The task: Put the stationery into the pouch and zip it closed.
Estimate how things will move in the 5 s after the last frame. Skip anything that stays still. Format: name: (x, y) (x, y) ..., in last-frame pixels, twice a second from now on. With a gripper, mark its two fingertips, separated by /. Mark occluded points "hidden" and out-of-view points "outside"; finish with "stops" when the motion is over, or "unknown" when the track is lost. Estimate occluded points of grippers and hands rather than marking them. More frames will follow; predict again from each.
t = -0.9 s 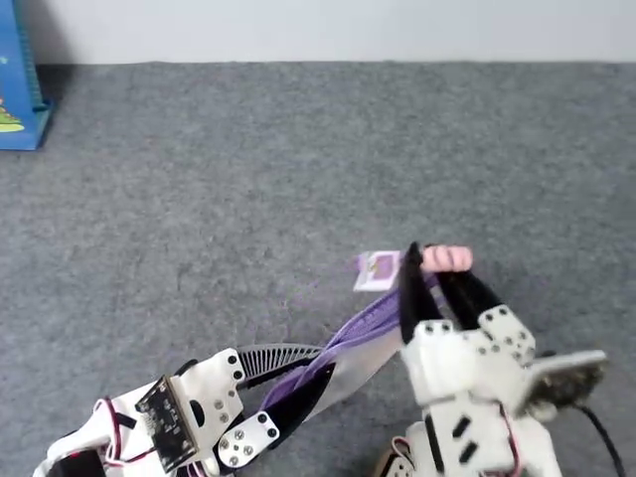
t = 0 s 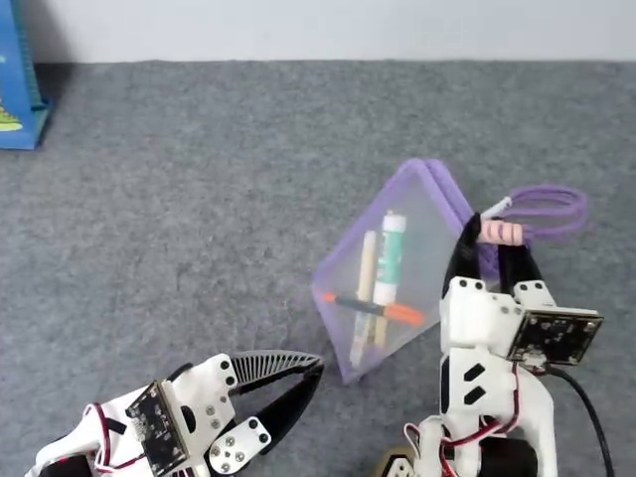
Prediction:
purple mesh zipper pouch: (407, 267) (395, 281) (405, 280) (412, 269) (412, 268) (385, 250) (369, 238) stops
green and white glue stick: (390, 258) (371, 283) (380, 297) hidden hidden (366, 235) (354, 211) stops
orange and black marker: (373, 307) (376, 320) hidden (400, 322) (401, 319) (390, 276) (382, 248) stops
cream pen with clear cap: (363, 298) (365, 309) hidden hidden (399, 310) (382, 286) (372, 271) stops
pale yellow pen with barcode: (384, 281) (374, 294) hidden hidden hidden (383, 267) (373, 249) stops
left gripper: (322, 358)/(324, 364) (296, 330)/(317, 347) (267, 302)/(318, 339) (265, 298)/(317, 337) (266, 299)/(319, 337) (266, 299)/(319, 337) (254, 294)/(306, 325) (229, 290)/(264, 307) (202, 289)/(209, 289) (204, 302)/(211, 302) (207, 314)/(214, 315)
right gripper: (477, 212)/(496, 216) (427, 200)/(449, 196) (393, 193)/(429, 181) (374, 176)/(422, 164) (384, 172)/(435, 166) (390, 146)/(441, 139) (390, 176)/(415, 172) (394, 240)/(401, 237) (400, 291)/(407, 288) (398, 306)/(405, 304) (395, 322)/(403, 319)

